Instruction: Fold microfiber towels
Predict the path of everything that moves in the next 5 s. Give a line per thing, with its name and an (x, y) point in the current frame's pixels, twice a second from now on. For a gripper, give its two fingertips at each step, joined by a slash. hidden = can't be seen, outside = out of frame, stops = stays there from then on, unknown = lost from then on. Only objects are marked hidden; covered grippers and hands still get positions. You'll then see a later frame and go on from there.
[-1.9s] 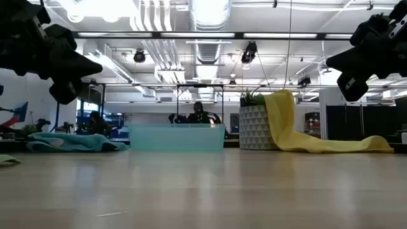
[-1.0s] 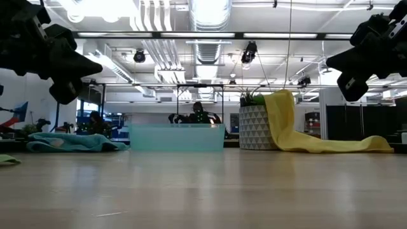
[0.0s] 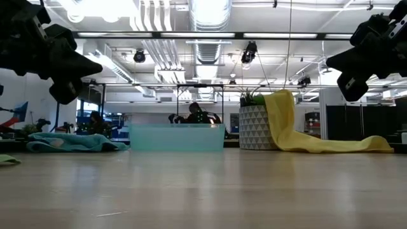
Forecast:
robot's left gripper: (101, 79)/(101, 79) (101, 80)/(101, 80) (101, 79)/(101, 79) (110, 39)/(110, 39) outside outside (157, 30)/(157, 30) (161, 48)/(161, 48) (134, 96)/(134, 96) (116, 122)/(119, 120) (106, 141)/(106, 141)
robot's right gripper: (326, 64)/(326, 64) (326, 63)/(326, 63) (323, 11)/(323, 11) (326, 6)/(326, 6) (327, 7)/(327, 7) (328, 6)/(328, 6) (327, 8)/(327, 8) (326, 21)/(326, 21) (326, 29)/(326, 29) stops

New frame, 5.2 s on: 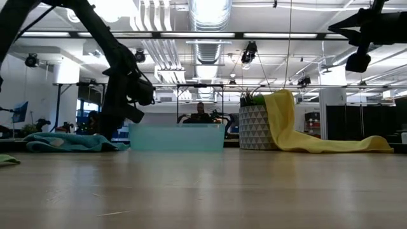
teal microfiber towel: (76, 143) (79, 138) (107, 109) (161, 61) (202, 34) (208, 24) (185, 22) (190, 15) (194, 13) (192, 10) (188, 7)
robot's left gripper: (102, 150)/(103, 150) (99, 152)/(99, 152) (134, 73)/(134, 73) outside outside outside outside outside outside outside outside
robot's right gripper: (327, 28)/(327, 28) (331, 11)/(331, 11) outside outside outside outside outside outside/(215, 7) outside outside/(204, 9) outside

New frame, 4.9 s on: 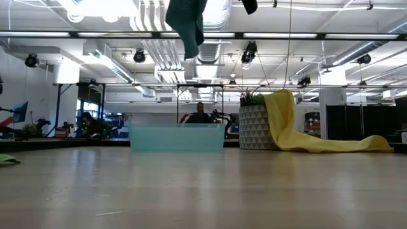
teal microfiber towel: (188, 6) (194, 12) (226, 30) (298, 54) (257, 63) (254, 57) (257, 55) (255, 55) (261, 60) (258, 75) (259, 81)
robot's left gripper: outside outside outside outside outside (247, 15)/(257, 3) (248, 23)/(252, 16) (255, 33)/(257, 30) (238, 40)/(238, 39) (194, 23)/(194, 23) outside
robot's right gripper: outside (225, 0)/(225, 0) outside outside outside outside outside outside outside (297, 10)/(297, 10) outside

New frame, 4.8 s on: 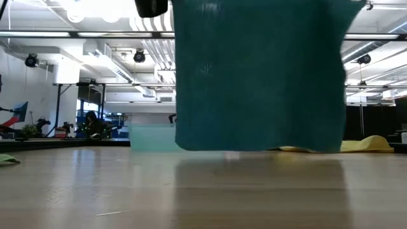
teal microfiber towel: (261, 69) (256, 99) (261, 136) (267, 163) (265, 165) (263, 167) (237, 164) stops
robot's left gripper: outside outside (141, 91)/(141, 91) (155, 116)/(155, 116) (188, 120)/(188, 120) (188, 156)/(188, 156) (166, 129)/(166, 129) (121, 69)/(121, 69) (80, 104)/(72, 101) (106, 171)/(69, 188) (85, 200)/(61, 211)
robot's right gripper: outside outside (330, 61)/(330, 61) (298, 130)/(298, 130) (290, 119)/(288, 122) (315, 81)/(314, 91) (329, 89)/(327, 101) (357, 89)/(345, 105) (359, 76)/(351, 99) (336, 31)/(332, 58) (354, 60)/(349, 88)

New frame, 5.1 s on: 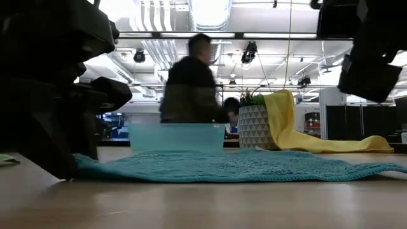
teal microfiber towel: (236, 165) (235, 166) (235, 166) (237, 164) (238, 150) (238, 136) (239, 138) (241, 144) (242, 150) (242, 149) (240, 156)
robot's left gripper: (72, 207)/(58, 213) (57, 215)/(53, 217) (55, 217)/(51, 218) (62, 206)/(61, 207) (35, 144)/(35, 144) (48, 119)/(48, 119) (109, 109)/(109, 109) (127, 124)/(127, 124) (136, 128)/(136, 128) (144, 128)/(144, 128) (144, 150)/(144, 151)
robot's right gripper: (355, 66)/(345, 94) outside outside/(379, 163) outside/(401, 187) outside outside outside (354, 129)/(354, 129) (326, 133)/(326, 133) (326, 144)/(326, 144) (321, 152)/(321, 152)

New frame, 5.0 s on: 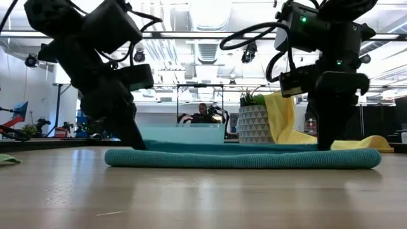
teal microfiber towel: (240, 156) (238, 156) (235, 156) (228, 157) (204, 161) (194, 162) (194, 162) (194, 162) (180, 161) (144, 161) (111, 163)
robot's left gripper: (144, 150)/(144, 151) (157, 129)/(160, 127) (158, 148)/(159, 148) (142, 161)/(142, 161) (146, 121)/(146, 121) (234, 108)/(234, 108) (256, 143)/(256, 143) (238, 129)/(238, 129) (237, 157)/(237, 157) (177, 160)/(177, 160) (156, 127)/(156, 127)
robot's right gripper: (321, 152)/(321, 152) (301, 119)/(304, 122) (314, 143)/(314, 144) (306, 163)/(306, 163) (295, 141)/(295, 141) (304, 81)/(304, 81) (324, 73)/(324, 73) (328, 81)/(328, 81) (329, 81)/(329, 81) (327, 81)/(327, 81) (311, 78)/(311, 78)

